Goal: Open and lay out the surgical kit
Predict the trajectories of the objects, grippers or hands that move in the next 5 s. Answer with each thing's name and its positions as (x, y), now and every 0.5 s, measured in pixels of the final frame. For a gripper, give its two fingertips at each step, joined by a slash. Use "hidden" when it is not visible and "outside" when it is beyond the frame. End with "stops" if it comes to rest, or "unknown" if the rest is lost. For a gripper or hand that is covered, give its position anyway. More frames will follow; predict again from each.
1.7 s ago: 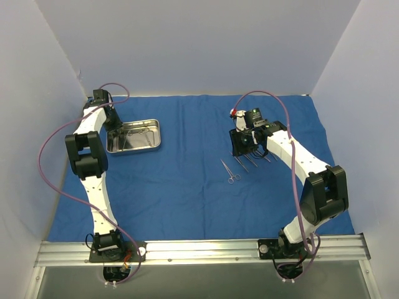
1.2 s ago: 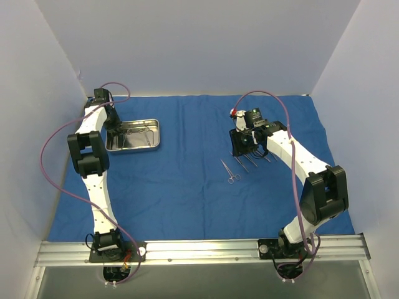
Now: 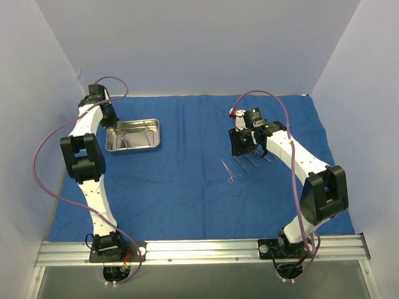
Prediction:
thin ring-handled forceps: (123, 136) (120, 137) (120, 137) (120, 137) (119, 135) (120, 135) (120, 135) (120, 132) (126, 129) (158, 137) (176, 142)
left gripper: (113, 129)/(117, 128) (114, 132)/(121, 129) (114, 133)/(123, 130) (116, 134)/(126, 131) (116, 132)/(125, 130) (117, 130)/(121, 130) (117, 130)/(120, 130) (116, 127)/(119, 126) (122, 123)/(125, 122) (157, 128)/(159, 126) (177, 132)/(179, 129)
right gripper: (233, 156)/(245, 153) (233, 156)/(245, 153) (233, 156)/(244, 153) (233, 157)/(244, 154) (233, 157)/(244, 154) (233, 157)/(244, 154) (233, 157)/(244, 154) (231, 157)/(243, 154) (221, 155)/(232, 154) (185, 148)/(190, 150) (172, 146)/(174, 148)

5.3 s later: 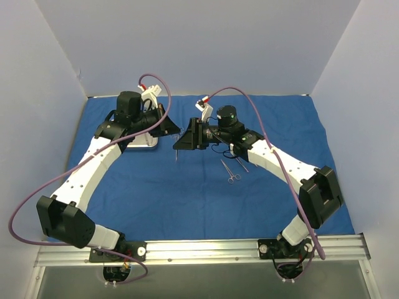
thin ring-handled forceps: (177, 143) (180, 141) (182, 137) (182, 132) (185, 142) hidden hidden hidden hidden (214, 175) (216, 173)
left gripper: (179, 133)/(180, 130) (179, 140)/(180, 137) (179, 146)/(180, 144) (184, 150)/(185, 147) (185, 160)/(185, 158) (181, 180)/(182, 178) (177, 190)/(180, 188) (176, 191)/(180, 189) (167, 179)/(178, 175) (148, 165)/(166, 158) (119, 149)/(140, 141)
right gripper: (173, 146)/(175, 149) (176, 142)/(178, 144) (179, 137)/(181, 139) (178, 132)/(180, 134) (197, 153)/(209, 161) (198, 168)/(214, 192) (188, 172)/(199, 199) (186, 178)/(195, 196) (191, 178)/(197, 187) (199, 177)/(203, 179) (213, 173)/(216, 173)

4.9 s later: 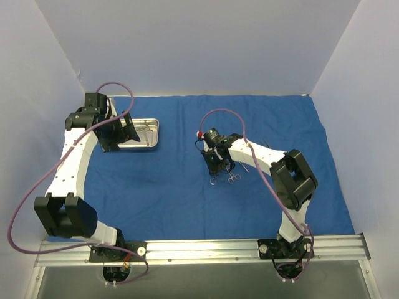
steel surgical scissors: (138, 128) (138, 128) (138, 128) (138, 128) (138, 128) (138, 128) (140, 131) (142, 134) (139, 136) (131, 135) (128, 135)
left gripper: (118, 149)/(140, 141) (122, 148)/(144, 138) (122, 139)/(141, 131) (122, 131)/(138, 125) (132, 131)/(145, 128) (142, 129)/(153, 128) (141, 130)/(148, 129) (138, 130)/(143, 130) (134, 129)/(139, 128) (125, 123)/(134, 120) (124, 126)/(135, 124)
right gripper: (213, 174)/(216, 173) (215, 172)/(218, 171) (212, 175)/(218, 173) (209, 178)/(218, 175) (213, 164)/(226, 161) (223, 155)/(237, 152) (225, 156)/(238, 153) (226, 158)/(240, 155) (220, 154)/(234, 151) (207, 147)/(220, 144) (204, 148)/(216, 145)

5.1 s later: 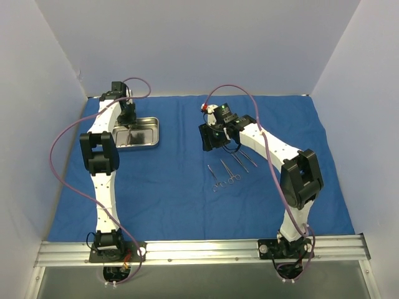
steel surgical scissors: (128, 135) (126, 135) (126, 135) (125, 134) (125, 134) (124, 133) (124, 132) (127, 134) (126, 133) (130, 128) (145, 137)
left gripper: (125, 128)/(135, 126) (125, 129)/(131, 128) (127, 129)/(134, 128) (129, 128)/(137, 127) (129, 128)/(138, 127) (129, 129)/(136, 128) (128, 129)/(136, 128) (128, 128)/(133, 127) (124, 123)/(127, 122) (124, 115)/(126, 113) (140, 122)/(142, 120)
right gripper: (204, 150)/(217, 147) (205, 150)/(217, 147) (205, 151)/(218, 148) (205, 151)/(218, 148) (205, 152)/(217, 149) (204, 153)/(217, 149) (204, 153)/(217, 149) (204, 153)/(217, 149) (204, 152)/(216, 149) (188, 140)/(199, 139) (163, 141)/(174, 144)

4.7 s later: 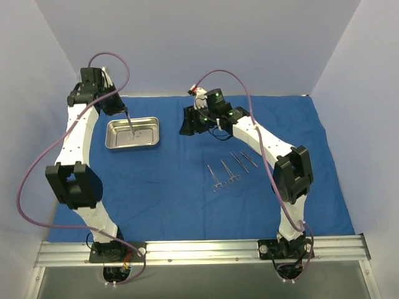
steel surgical scissors: (132, 125) (151, 143) (155, 144) (157, 146) (158, 146) (158, 146) (175, 155) (188, 166) (199, 176) (201, 181) (200, 184)
left gripper: (125, 112)/(127, 110) (147, 127)/(149, 125) (151, 129)/(153, 126) (154, 130)/(155, 127) (155, 130)/(157, 128) (155, 131)/(157, 128) (140, 131)/(156, 125) (133, 135)/(154, 127) (130, 140)/(152, 132) stops
right gripper: (180, 134)/(191, 134) (154, 145)/(165, 148) (158, 141)/(168, 143) (154, 139)/(162, 142) (154, 138)/(158, 141) (154, 139)/(157, 141) (170, 150)/(172, 152) (183, 161)/(185, 163) (193, 172)/(195, 174) (195, 177)/(197, 179) (194, 180)/(196, 182)

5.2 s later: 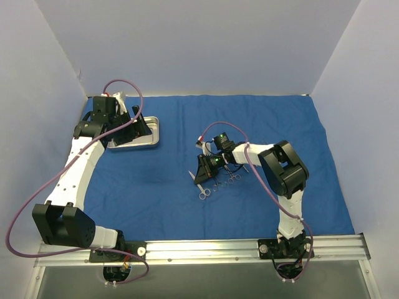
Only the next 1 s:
left gripper: (129, 141)/(152, 133) (128, 141)/(151, 133) (126, 154)/(149, 145)
right gripper: (194, 182)/(196, 184) (192, 176)/(203, 176) (206, 165)/(221, 163)

